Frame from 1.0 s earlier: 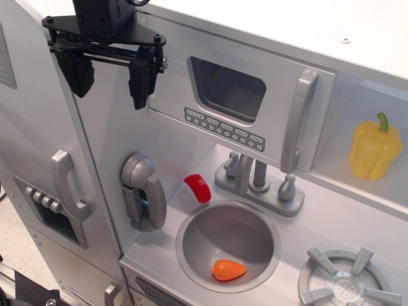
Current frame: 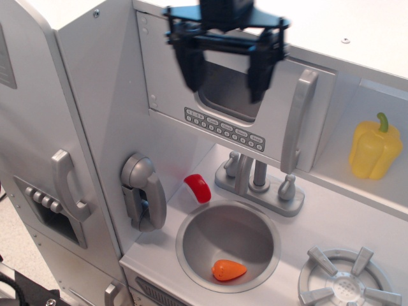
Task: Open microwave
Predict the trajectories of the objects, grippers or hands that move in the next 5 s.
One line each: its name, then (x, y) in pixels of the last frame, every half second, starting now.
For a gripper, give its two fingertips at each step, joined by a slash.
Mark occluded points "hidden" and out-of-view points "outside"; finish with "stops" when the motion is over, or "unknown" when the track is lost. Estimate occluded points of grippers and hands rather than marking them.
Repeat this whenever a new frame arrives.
white microwave door: (235, 93) (235, 93) (235, 93) (233, 96) (228, 102) (216, 113) (216, 113) (216, 113) (216, 113) (147, 131) (77, 126)
black robot gripper: (194, 91)/(255, 103) (238, 94)/(294, 106) (271, 105)/(317, 117) (279, 125)/(302, 131) (266, 138)/(289, 144) (213, 165)/(254, 177) (273, 187)/(350, 205) (338, 164)/(400, 180) (296, 119)/(360, 129) (198, 145)/(254, 153) (91, 161)/(139, 173)

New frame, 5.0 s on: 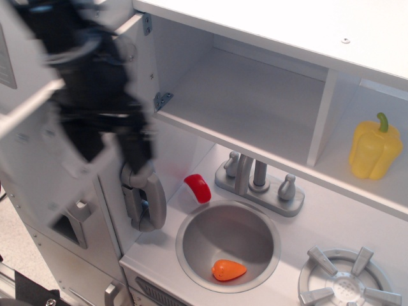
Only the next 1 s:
black robot gripper: (91, 161)/(139, 173) (101, 149)/(153, 161) (111, 138)/(167, 149)

